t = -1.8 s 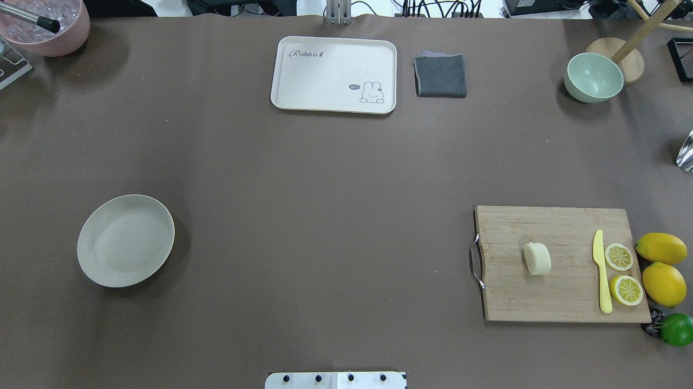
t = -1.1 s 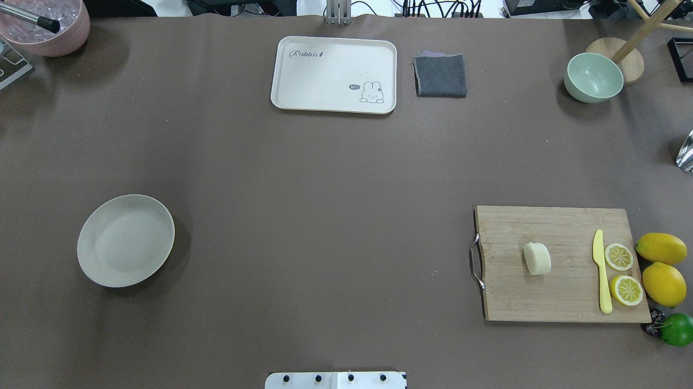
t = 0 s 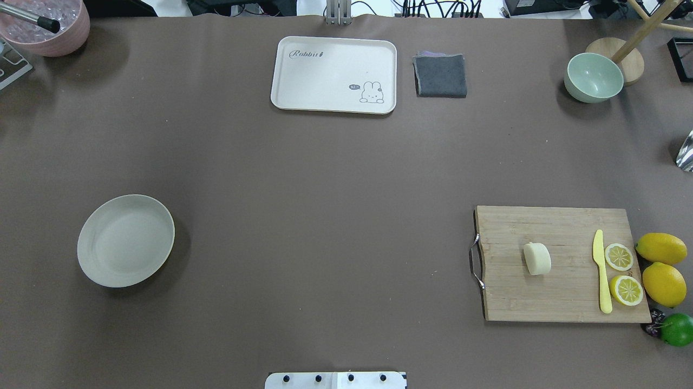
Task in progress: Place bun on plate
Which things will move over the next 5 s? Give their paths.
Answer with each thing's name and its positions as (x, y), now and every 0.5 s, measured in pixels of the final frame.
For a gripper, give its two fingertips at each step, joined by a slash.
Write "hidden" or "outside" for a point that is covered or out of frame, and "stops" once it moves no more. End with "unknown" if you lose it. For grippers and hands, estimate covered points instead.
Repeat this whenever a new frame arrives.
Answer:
round cream plate: (126, 241) (126, 241) (126, 241) (126, 241) (126, 241) (126, 241) (126, 241) (126, 241) (126, 241) (156, 221) (192, 198)
robot's left gripper: outside outside outside outside outside (19, 146)/(54, 147) (58, 180)/(91, 180) (72, 215)/(100, 214) (78, 235)/(98, 234) (90, 236)/(91, 236) (132, 211)/(133, 211)
robot's right gripper: outside outside outside outside outside outside (645, 133)/(691, 131) (632, 132)/(676, 131) stops

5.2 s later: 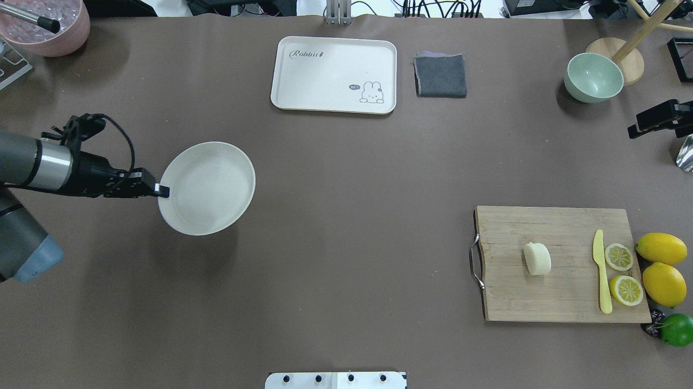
round cream plate: (207, 188) (295, 200) (333, 231) (339, 241) stops
robot's left gripper: (167, 194)/(168, 193) (260, 201)/(261, 201) (292, 240)/(294, 240) (297, 240)/(298, 239) (268, 206)/(296, 201) (188, 156)/(223, 149) (85, 117)/(120, 116) (26, 97)/(64, 102) (21, 95)/(58, 99) stops
robot's right gripper: (632, 133)/(676, 132) (631, 134)/(676, 133) (631, 134)/(676, 133) (631, 134)/(675, 133) (618, 137)/(662, 137) (565, 160)/(611, 163) (527, 196)/(571, 199) (535, 239)/(577, 240) (524, 258)/(566, 257) (519, 259)/(560, 258) (511, 267)/(547, 264)

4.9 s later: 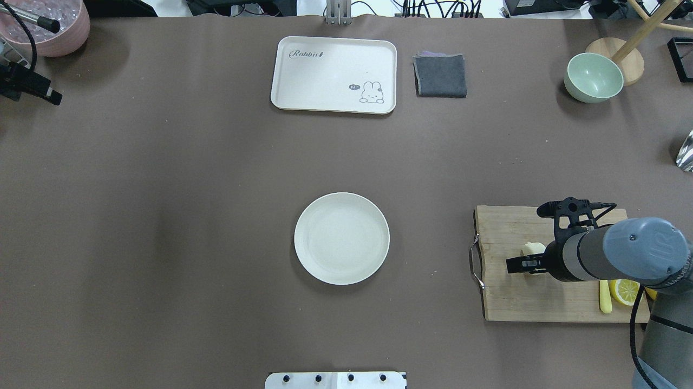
white steamed bun: (534, 258) (532, 257) (520, 247) (452, 228) (362, 218) (339, 227) (327, 230) stops
robot's left gripper: (20, 95)/(58, 100) (21, 95)/(59, 100) (21, 96)/(59, 101) (20, 97)/(58, 101) (19, 98)/(57, 102) (19, 99)/(57, 103) (19, 99)/(57, 102) (10, 95)/(49, 98) outside outside outside
robot's right gripper: (513, 266)/(550, 263) (514, 258)/(540, 255) (514, 249)/(518, 248) (446, 228)/(449, 228) (364, 220)/(368, 220) (336, 231)/(352, 232) (321, 233)/(362, 235) (322, 223)/(365, 226) (365, 179)/(409, 184) (449, 144)/(494, 145) (576, 126)/(621, 119)

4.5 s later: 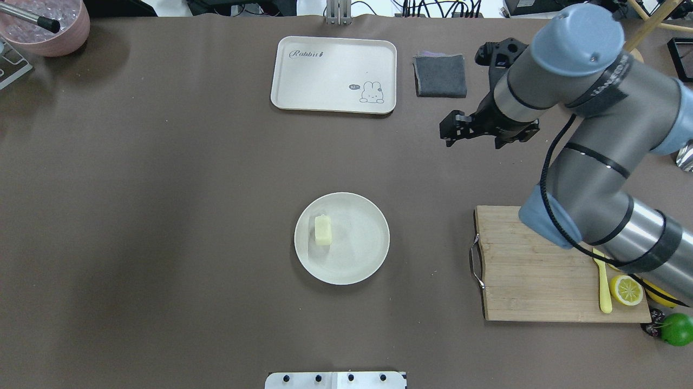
robot's right gripper: (451, 144)/(496, 145) (578, 125)/(623, 118) outside outside outside outside outside stops

